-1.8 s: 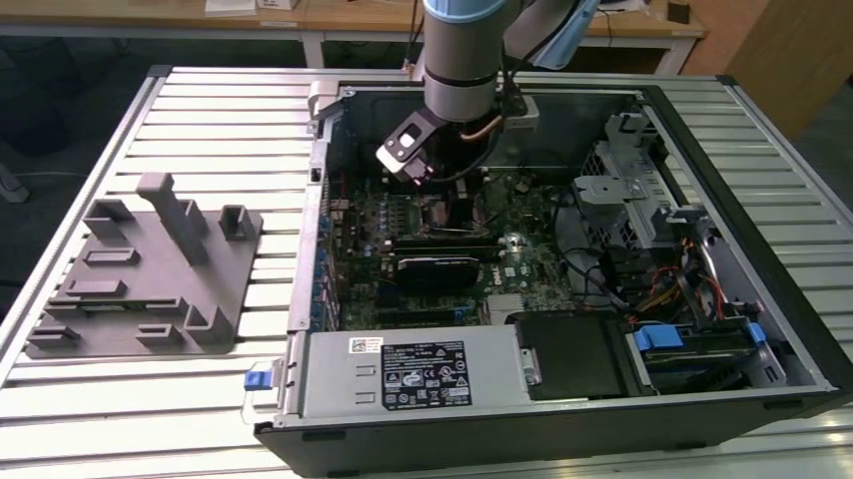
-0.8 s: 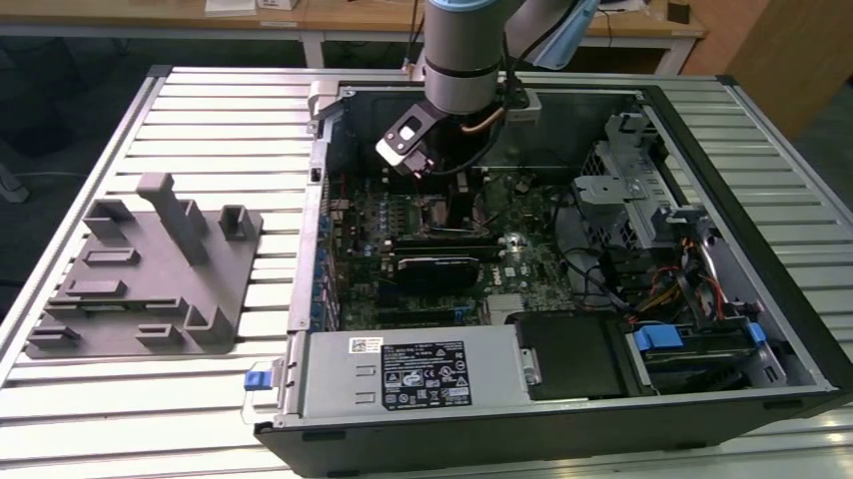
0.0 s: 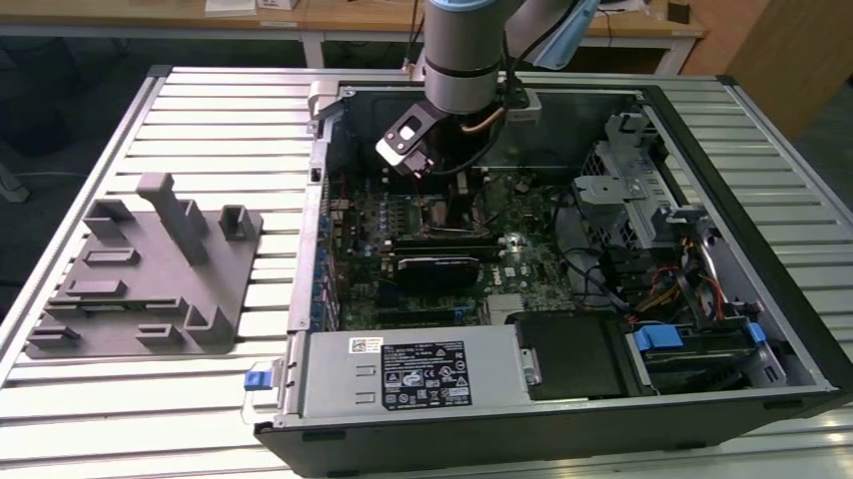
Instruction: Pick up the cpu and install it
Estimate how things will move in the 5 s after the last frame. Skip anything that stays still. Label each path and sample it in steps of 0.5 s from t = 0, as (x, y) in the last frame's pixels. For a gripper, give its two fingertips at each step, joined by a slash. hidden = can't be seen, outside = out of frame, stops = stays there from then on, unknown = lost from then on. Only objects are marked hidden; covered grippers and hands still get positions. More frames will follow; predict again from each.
gripper: (453, 224)/(449, 199) (452, 218)/(450, 206) (452, 214)/(451, 211) (451, 212)/(451, 212) (452, 209)/(452, 209) (452, 205)/(452, 205) (453, 201)/(453, 201) (453, 198)/(453, 198) (454, 195)/(454, 195) (454, 191)/(454, 190) (455, 185)/(455, 185)

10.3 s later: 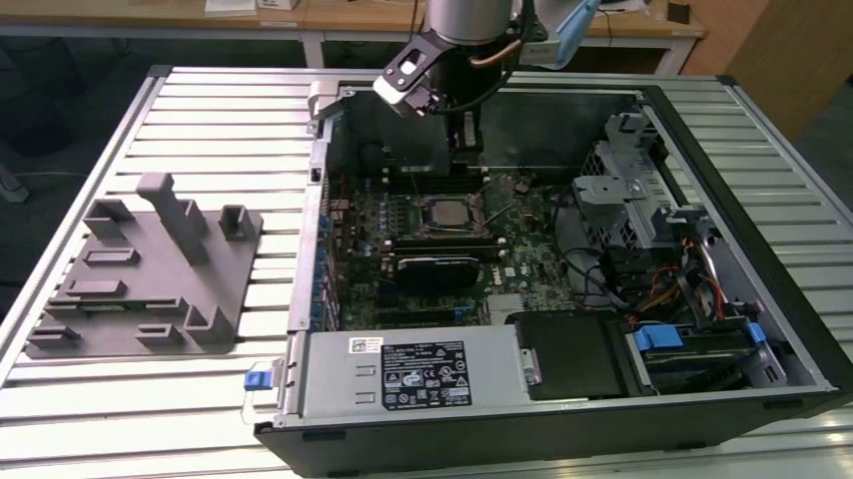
gripper: (457, 173)/(457, 173) (457, 173)/(457, 172) (458, 173)/(458, 172) (458, 173)/(458, 172) (461, 173)/(461, 172) (464, 173)/(464, 172) (467, 173)/(467, 172) (472, 173)/(472, 172) (476, 173)/(476, 172) (480, 172)/(480, 172) (485, 172)/(485, 172)

